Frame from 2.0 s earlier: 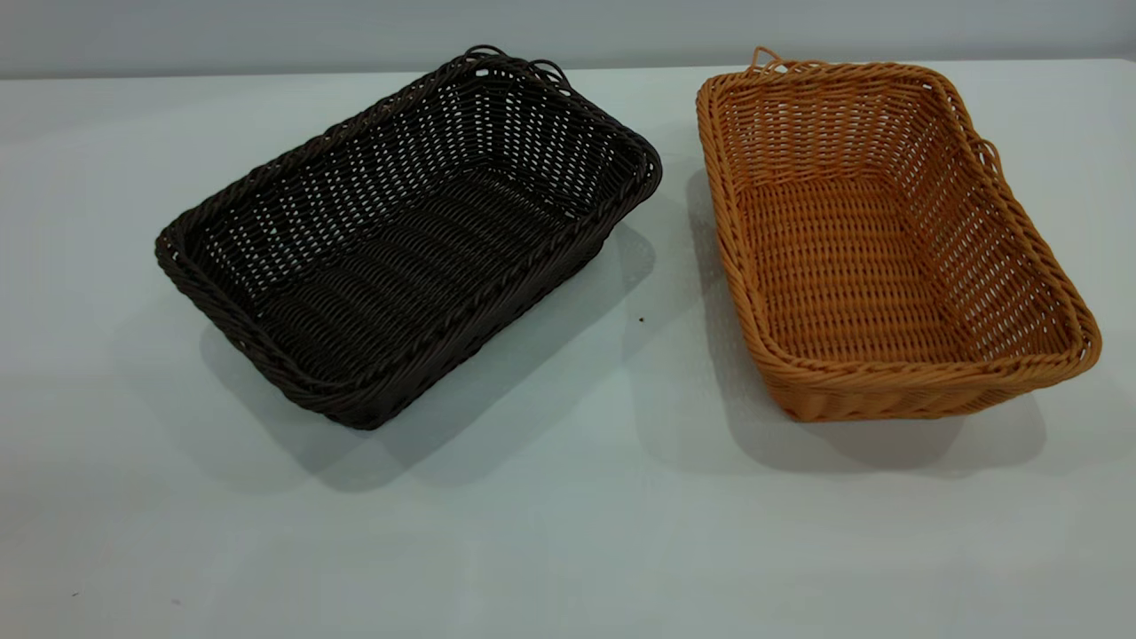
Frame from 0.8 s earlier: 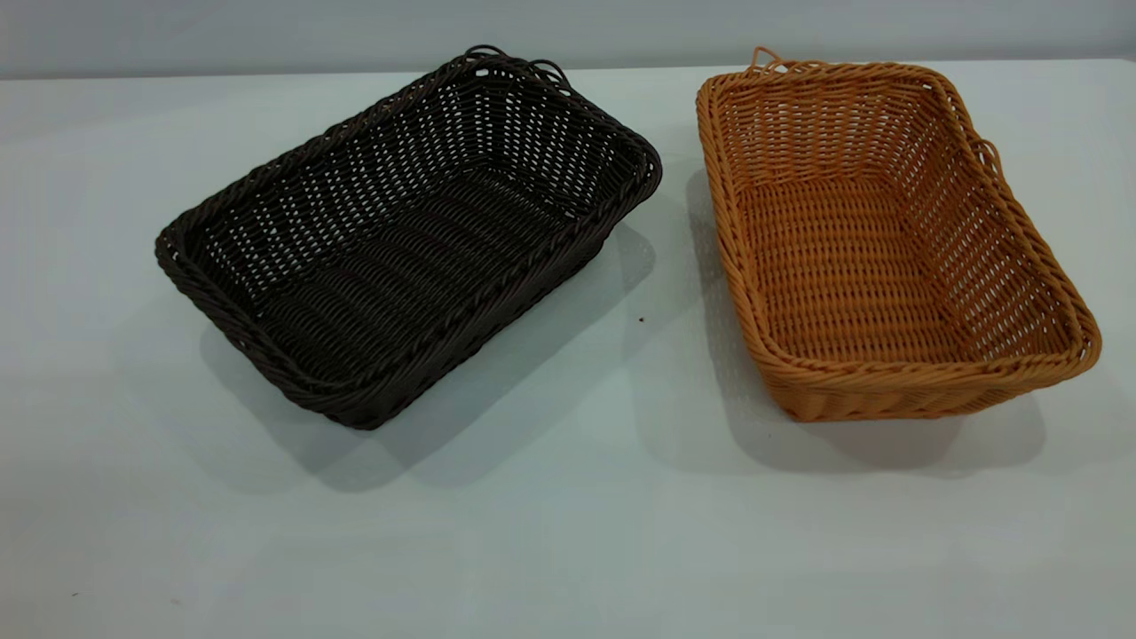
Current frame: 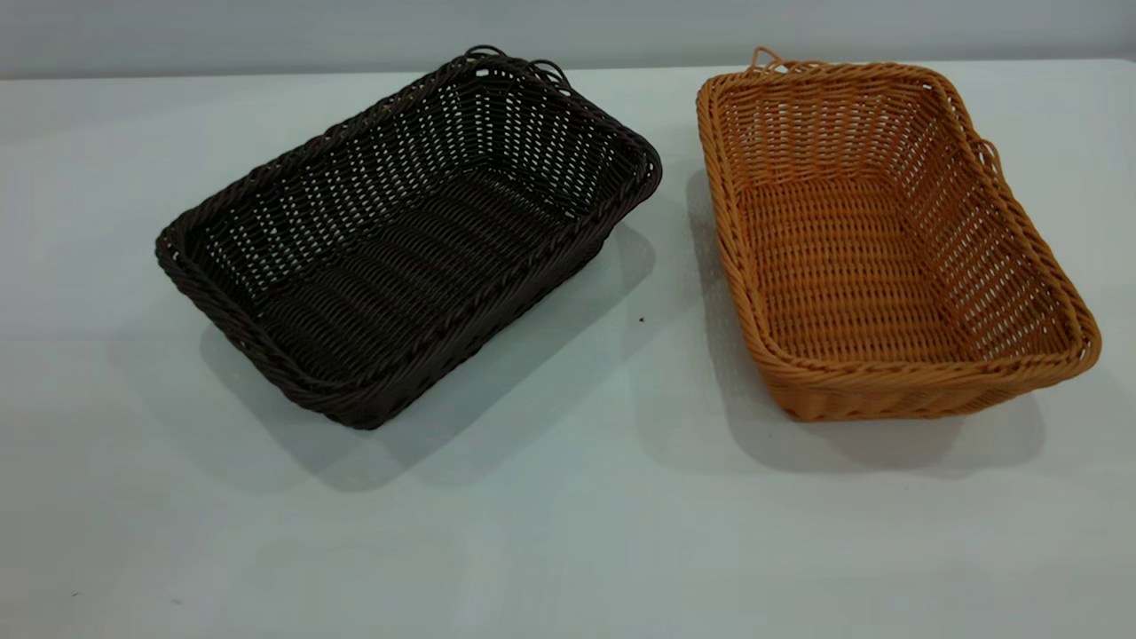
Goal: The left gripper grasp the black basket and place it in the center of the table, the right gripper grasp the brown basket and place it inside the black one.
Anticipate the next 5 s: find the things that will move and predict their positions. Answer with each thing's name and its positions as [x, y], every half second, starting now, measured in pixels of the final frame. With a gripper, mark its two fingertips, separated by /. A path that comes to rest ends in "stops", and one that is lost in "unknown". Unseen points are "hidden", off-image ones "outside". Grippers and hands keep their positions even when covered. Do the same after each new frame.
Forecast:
black wicker basket: [410, 240] [410, 240] [410, 240] [410, 240] [410, 240] [410, 240] [410, 240] [410, 240] [410, 240] [421, 238] [446, 249]
brown wicker basket: [887, 243] [887, 243] [887, 243] [887, 243] [887, 243] [887, 243] [887, 243] [887, 243] [887, 241] [864, 162] [844, 43]
robot's left gripper: outside outside outside outside outside outside/[72, 3] [265, 83]/[327, 103] [328, 147]/[378, 173] [347, 177]/[379, 194] [359, 187]/[366, 190] [430, 178]/[433, 185]
robot's right gripper: outside [1116, 154]/outside [856, 235]/[918, 339] [717, 332]/[763, 431] [794, 342]/[834, 427] [853, 369]/[888, 445] [852, 369]/[884, 438] [850, 368]/[881, 437] [856, 383]/[873, 420] [866, 358]/[869, 367] [947, 78]/[952, 87]

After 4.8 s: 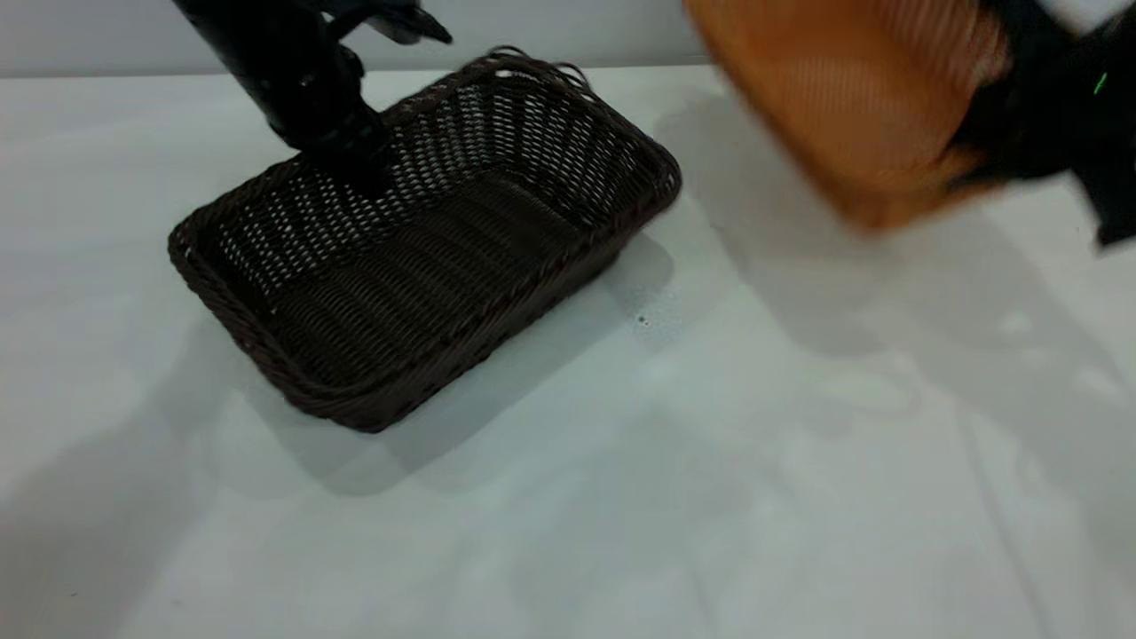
black wicker basket: [422, 240] [481, 264] [512, 284] [523, 291] [524, 291] [524, 291] [525, 291] stops
brown wicker basket: [870, 67] [809, 9] [836, 1] [834, 0] [879, 0] [672, 59] [551, 201] [533, 241] stops
robot's left gripper: [375, 182]/[380, 187] [525, 171]/[524, 180] [564, 187]/[563, 196] [571, 178]/[572, 212] [577, 91]/[581, 144] outside outside outside outside outside outside
robot's right gripper: [938, 176]/[942, 184] [914, 77]/[919, 86] [951, 71]/[956, 80] [950, 69]/[955, 79] outside [904, 62]/[912, 70] [736, 242]/[745, 247] [736, 266]/[775, 286] [725, 226]/[805, 267] [818, 14]/[900, 56] outside

